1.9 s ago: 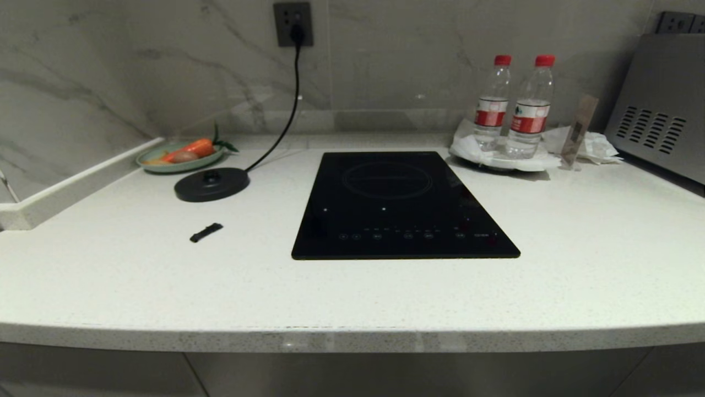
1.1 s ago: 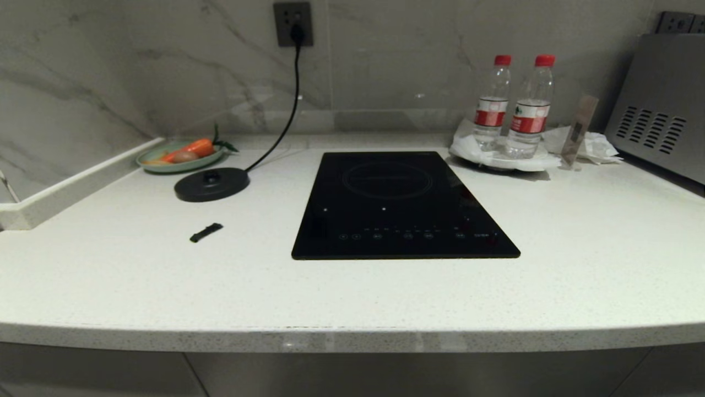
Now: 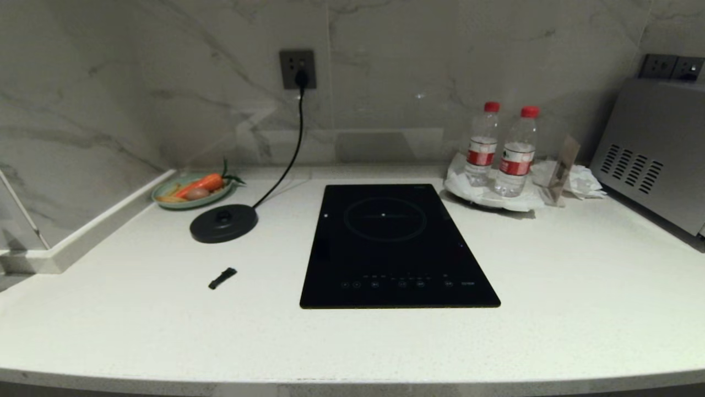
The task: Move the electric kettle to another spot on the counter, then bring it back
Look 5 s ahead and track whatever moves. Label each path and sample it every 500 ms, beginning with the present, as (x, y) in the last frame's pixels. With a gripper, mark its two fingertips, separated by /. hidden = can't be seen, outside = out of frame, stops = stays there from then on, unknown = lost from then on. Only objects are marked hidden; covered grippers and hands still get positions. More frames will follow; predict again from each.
black electric kettle: hidden (1, 305) (3, 326) (7, 336) (10, 345) (11, 347) (69, 313) (167, 275) (203, 262) stops

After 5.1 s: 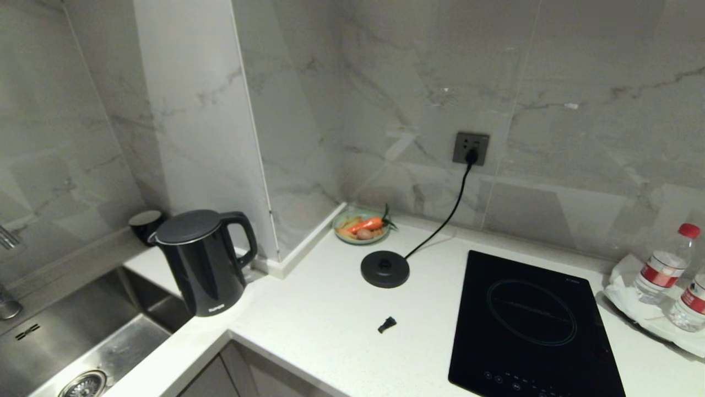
robot's left gripper: outside outside (113, 212)/(115, 212) (231, 213)/(233, 213) (279, 226)/(281, 226) (284, 240)/(286, 240) (277, 245)/(283, 245) (250, 244)/(279, 241) (247, 240)/(283, 236) (235, 240)/(274, 235) (235, 237)/(276, 231)

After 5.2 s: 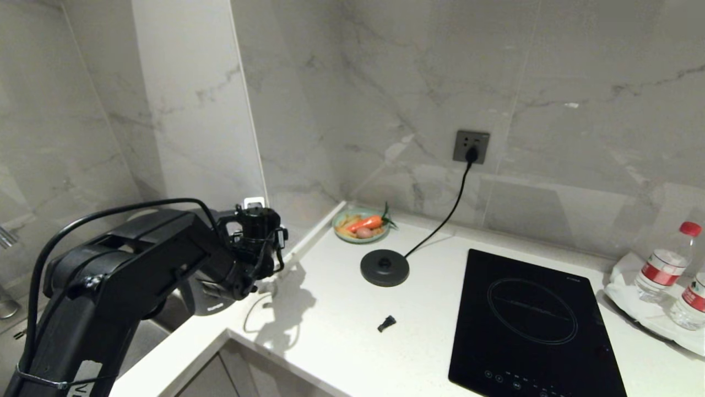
robot's left gripper: (235, 234)/(275, 228) (231, 238)/(271, 232) (225, 238)/(267, 230) (217, 239)/(259, 230) (220, 238)/(262, 229) (225, 238)/(266, 229) (237, 237)/(278, 230) (234, 231)/(275, 225) (231, 230)/(271, 223) (236, 230)/(276, 224) (243, 232)/(284, 226)

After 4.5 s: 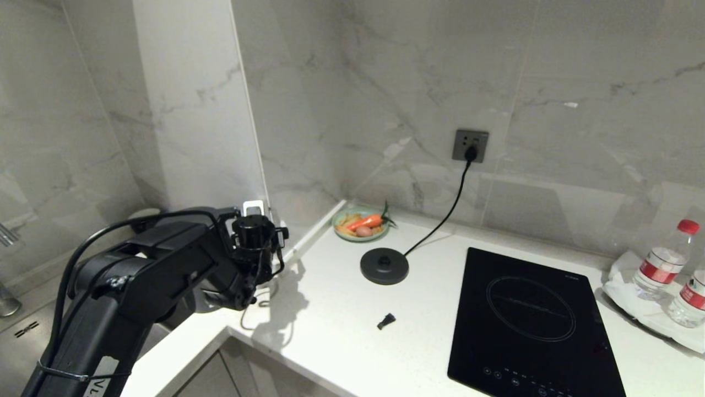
black electric kettle: (208, 258) (212, 257) (214, 257) (215, 257) (215, 256) (217, 255) stops
robot's left gripper: (236, 230)/(276, 224) (243, 232)/(284, 226) (246, 235)/(288, 230) (241, 233)/(283, 227) (240, 230)/(281, 225) (250, 230)/(291, 225) (257, 235)/(298, 231) (257, 239)/(299, 236) (249, 235)/(291, 231) (255, 234)/(296, 233) (255, 233)/(295, 232)

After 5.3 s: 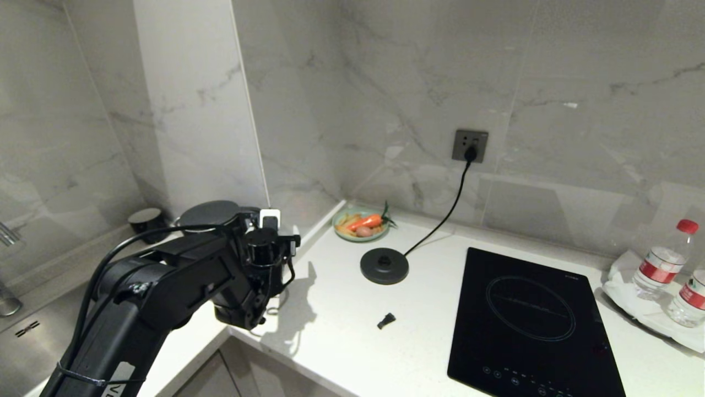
robot's left gripper: (248, 230)/(289, 228) (250, 229)/(290, 227) (256, 235)/(296, 234) (255, 238)/(296, 235) (252, 233)/(292, 230) (254, 229)/(294, 226) (254, 229)/(294, 226) (250, 229)/(290, 226) (261, 228)/(276, 227) (263, 227)/(270, 227) (262, 237)/(269, 236)

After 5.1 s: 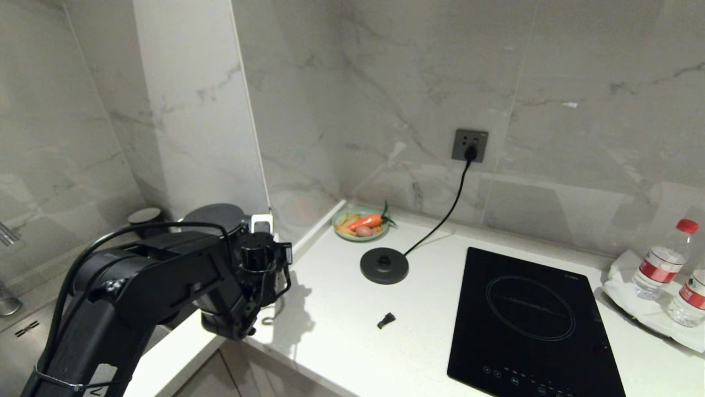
black electric kettle: (229, 257) (232, 261) (247, 271) (269, 278) (288, 289) (289, 290) (285, 286) (283, 282) (278, 275) (283, 270) (289, 268)
robot's left gripper: (261, 238)/(269, 237) (260, 228)/(268, 228) (280, 240)/(289, 241) (313, 244)/(323, 245) (329, 252)/(339, 254) (327, 252)/(337, 253) (326, 248)/(336, 249) (325, 242)/(335, 244) (319, 238)/(329, 239) (324, 235)/(334, 237) (333, 228)/(342, 230)

